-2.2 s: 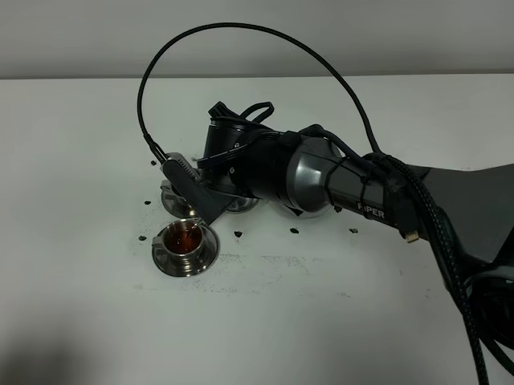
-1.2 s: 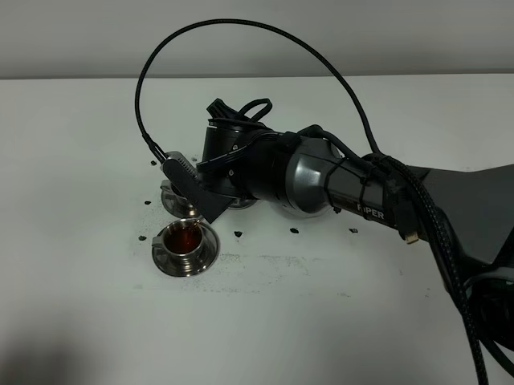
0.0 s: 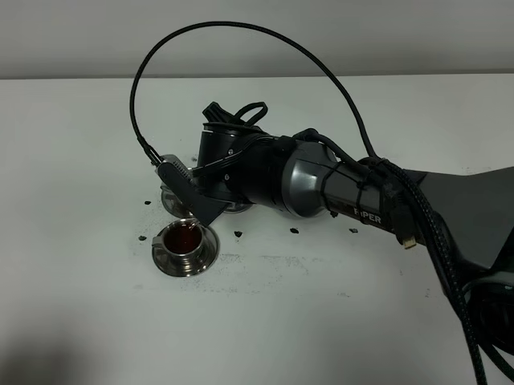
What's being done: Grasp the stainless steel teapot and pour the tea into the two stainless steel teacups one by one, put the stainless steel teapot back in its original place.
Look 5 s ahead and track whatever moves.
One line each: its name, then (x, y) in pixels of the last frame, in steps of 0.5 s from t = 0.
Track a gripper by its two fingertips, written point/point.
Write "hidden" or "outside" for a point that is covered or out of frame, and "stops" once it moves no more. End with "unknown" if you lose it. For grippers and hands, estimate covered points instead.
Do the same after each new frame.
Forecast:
stainless steel teapot: (233, 183) (236, 197) (240, 217) (244, 236) (251, 245) (298, 164) (310, 160) (314, 167) (312, 168) (311, 171) (310, 172)
black robot gripper: (259, 181)/(255, 173) (266, 202)/(264, 194) (273, 230)/(274, 222) (280, 258)/(284, 250) (287, 266)/(291, 258) (331, 189)/(337, 182) (340, 186)/(346, 179) (342, 191)/(347, 185) (339, 192)/(345, 185) (337, 194)/(343, 188) (336, 197)/(344, 189)

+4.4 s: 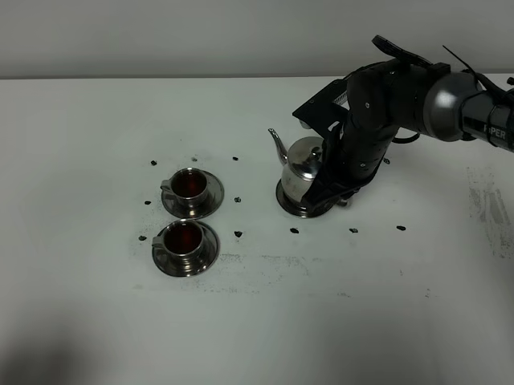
black robot gripper: (337, 194)/(343, 188) (337, 196)/(342, 189) (330, 207)/(359, 181) (382, 171)/(413, 150) (434, 135)/(467, 119) outside outside outside outside outside outside

